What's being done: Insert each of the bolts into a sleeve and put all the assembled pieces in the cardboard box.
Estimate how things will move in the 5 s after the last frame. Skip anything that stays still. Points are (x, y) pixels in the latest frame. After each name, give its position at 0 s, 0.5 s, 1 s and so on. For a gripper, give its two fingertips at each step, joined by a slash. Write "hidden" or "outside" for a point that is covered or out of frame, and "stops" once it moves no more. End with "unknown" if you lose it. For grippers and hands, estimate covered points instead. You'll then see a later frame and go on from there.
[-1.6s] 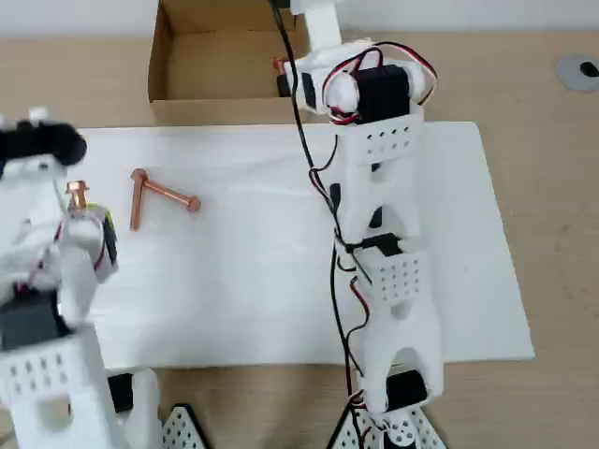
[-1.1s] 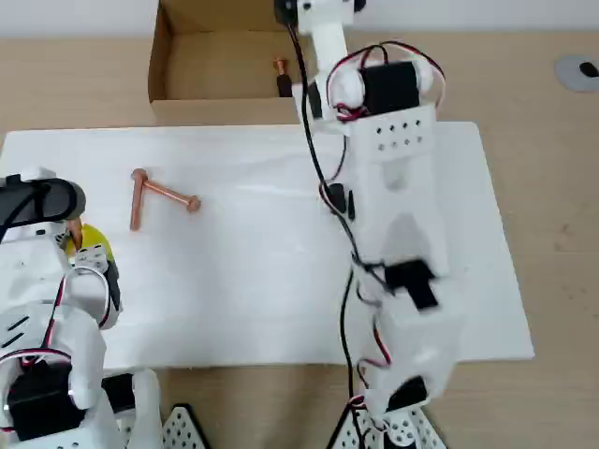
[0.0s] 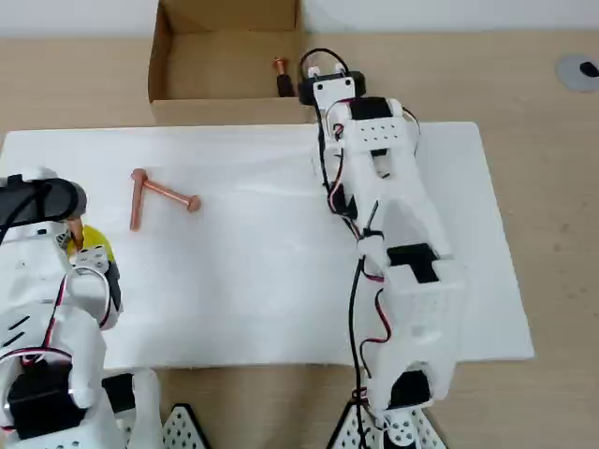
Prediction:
copper bolt: (76, 229) (77, 229) (77, 229) (75, 227) (72, 223) (61, 208) (47, 189) (70, 182) (118, 172) (145, 168) (167, 169)
black sleeve: (337, 196) (334, 198) (331, 200) hidden hidden hidden (246, 86) (277, 163) (294, 223) hidden hidden
left gripper: (69, 227)/(84, 224) (70, 228)/(85, 225) (71, 228)/(87, 226) (69, 224)/(84, 221) (65, 217)/(80, 213) (53, 201)/(69, 195) (38, 183)/(55, 175) (60, 176)/(78, 168) (108, 166)/(125, 160) (134, 160)/(152, 156) (156, 157)/(174, 154)
right gripper: (319, 183)/(353, 180) (320, 191)/(348, 187) (320, 199)/(343, 195) (319, 181)/(339, 177) (317, 147)/(337, 143) (279, 104)/(299, 97) (237, 100)/(258, 88) (266, 175)/(288, 163) (283, 232)/(305, 220) (260, 239)/(281, 227) (231, 237)/(250, 223)

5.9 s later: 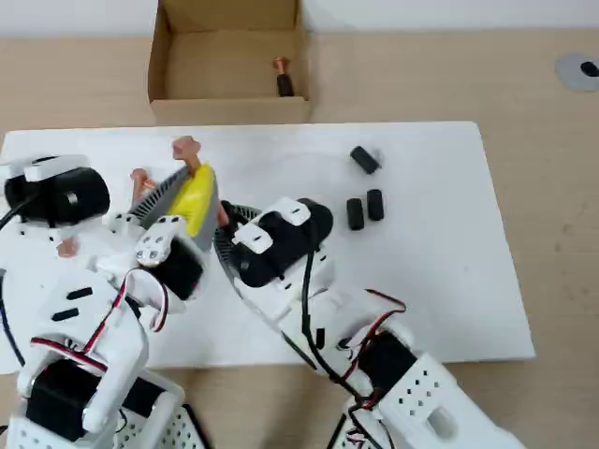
copper bolt: (201, 182) (193, 172) (181, 177) (193, 186) (204, 187) (207, 189) (218, 183) (219, 188) (220, 194) (236, 201) (253, 179)
black sleeve: (228, 217) (226, 217) (225, 217) (228, 220) (229, 221) (229, 222) (230, 222) (232, 219) (234, 217) (241, 213) (255, 187)
left gripper: (187, 166)/(206, 164) (177, 156)/(197, 153) (167, 166)/(186, 161) (178, 174)/(198, 170) (188, 174)/(208, 171) (195, 176)/(216, 173) (206, 171)/(225, 171) (206, 178)/(226, 177) (204, 186)/(226, 184) (202, 190)/(228, 192) (149, 191)/(174, 191)
right gripper: (215, 227)/(234, 206) (212, 226)/(233, 206) (212, 225)/(232, 206) (215, 229)/(235, 209) (217, 231)/(236, 210) (218, 231)/(236, 211) (220, 231)/(237, 211) (222, 229)/(240, 210) (225, 226)/(243, 207) (230, 221)/(250, 197) (239, 189)/(265, 172)

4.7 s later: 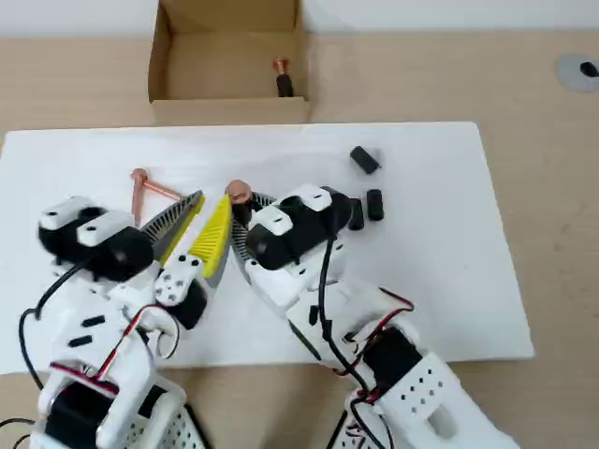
copper bolt: (241, 203) (259, 166) (229, 59) hidden hidden hidden hidden hidden (253, 93) hidden hidden
black sleeve: (243, 211) (261, 175) (232, 70) hidden hidden hidden hidden hidden hidden hidden hidden
left gripper: (201, 191)/(228, 195) (124, 192)/(147, 189) (74, 230)/(97, 226) (69, 240)/(92, 236) (75, 242)/(98, 239) (75, 242)/(98, 239) (76, 243)/(99, 241) (69, 246)/(93, 243) (63, 235)/(89, 229) (75, 202)/(102, 196) (87, 180)/(115, 174)
right gripper: (231, 220)/(253, 194) (243, 174)/(271, 161) (214, 76)/(242, 62) (233, 63)/(257, 52) (265, 72)/(285, 65) (270, 86)/(289, 79) (261, 98)/(281, 90) (253, 104)/(274, 94) (253, 104)/(276, 92) (264, 101)/(289, 90) (271, 100)/(297, 88)

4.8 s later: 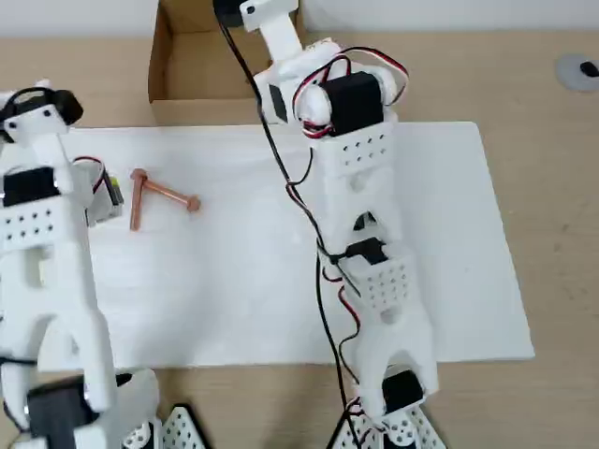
copper bolt: (137, 199) (137, 199) (137, 199) (137, 199) (136, 199) (133, 197) (118, 186) (102, 178) (88, 183) (83, 195) (87, 204)
left gripper: (82, 182)/(110, 176) (93, 177)/(121, 171) (104, 172)/(132, 165) (115, 170)/(141, 163) (122, 177)/(143, 173) (125, 181)/(142, 179) (109, 170)/(126, 168) (93, 164)/(110, 162) (81, 179)/(98, 176) (78, 196)/(95, 194) (81, 206)/(99, 203)
right gripper: (271, 100)/(297, 88) (271, 100)/(298, 88) (272, 101)/(299, 89) (273, 101)/(299, 89) (273, 101)/(299, 89) (273, 101)/(300, 89) (274, 101)/(300, 89) (280, 111)/(307, 99) (310, 158)/(337, 149) (337, 198)/(365, 194) (333, 211)/(364, 206)

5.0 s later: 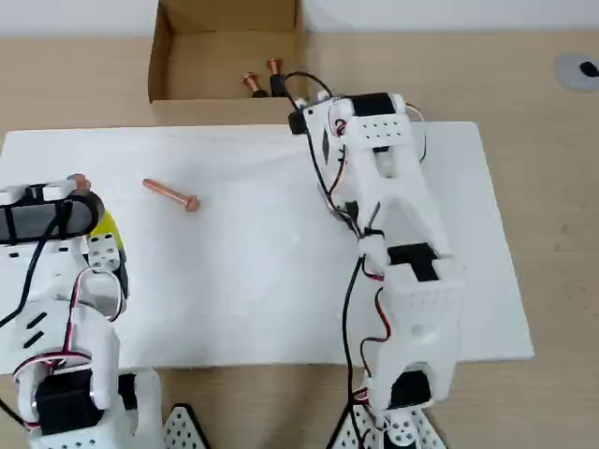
copper bolt: (87, 204) (87, 204) (87, 204) (88, 204) (89, 205) (87, 204) (81, 200) (67, 189) (50, 177) (42, 171) (49, 166)
black sleeve: (355, 213) (353, 215) (352, 215) (351, 215) (348, 204) (343, 188) hidden (277, 109) (243, 169) (218, 227) (222, 224)
left gripper: (81, 206)/(99, 203) (81, 206)/(99, 203) (81, 206)/(99, 203) (82, 206)/(100, 203) (84, 207)/(101, 204) (81, 206)/(99, 203) (73, 199)/(91, 195) (53, 183)/(71, 175) (31, 167)/(50, 156) (22, 162)/(42, 150) (26, 154)/(46, 142)
right gripper: (333, 211)/(364, 206) (335, 224)/(365, 214) (339, 226)/(363, 215) (341, 227)/(362, 216) (338, 214)/(359, 203) (327, 169)/(348, 158) (303, 129)/(326, 116) (273, 130)/(300, 111) (230, 187)/(256, 168) (206, 239)/(230, 223) (212, 237)/(234, 219)

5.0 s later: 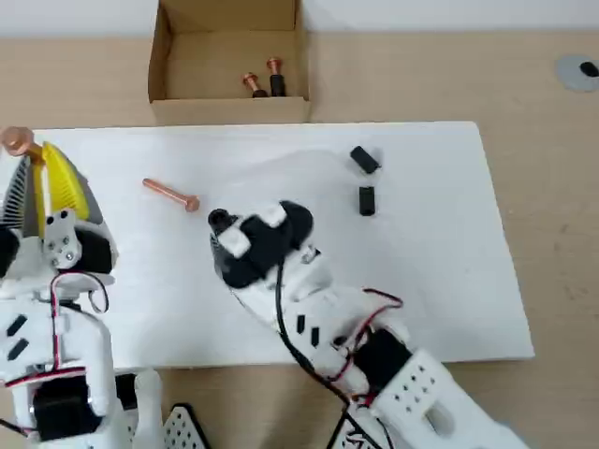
copper bolt: (49, 166) (166, 175) (167, 214) (149, 245) (174, 248) (180, 235) (186, 232) (191, 230) (198, 227) (208, 226) (219, 220)
black sleeve: (222, 224) (203, 269) (202, 271) (200, 269) (200, 268) (201, 268) (207, 261) (214, 251) (220, 241) (224, 239) (228, 235)
left gripper: (26, 154)/(46, 142) (152, 161)/(171, 157) (149, 203)/(170, 197) (133, 238)/(156, 232) (155, 238)/(180, 236) (165, 224)/(188, 222) (167, 222)/(193, 219) (168, 223)/(197, 220) (173, 223)/(203, 219) (186, 219)/(213, 216) (203, 213)/(226, 212)
right gripper: (212, 237)/(234, 219) (191, 280)/(208, 255) (190, 281)/(206, 257) (188, 279)/(205, 255) (189, 279)/(206, 254) (191, 280)/(206, 254) (198, 273)/(212, 247) (205, 265)/(220, 238) (210, 256)/(227, 230) (218, 254)/(231, 226) (224, 250)/(235, 222)

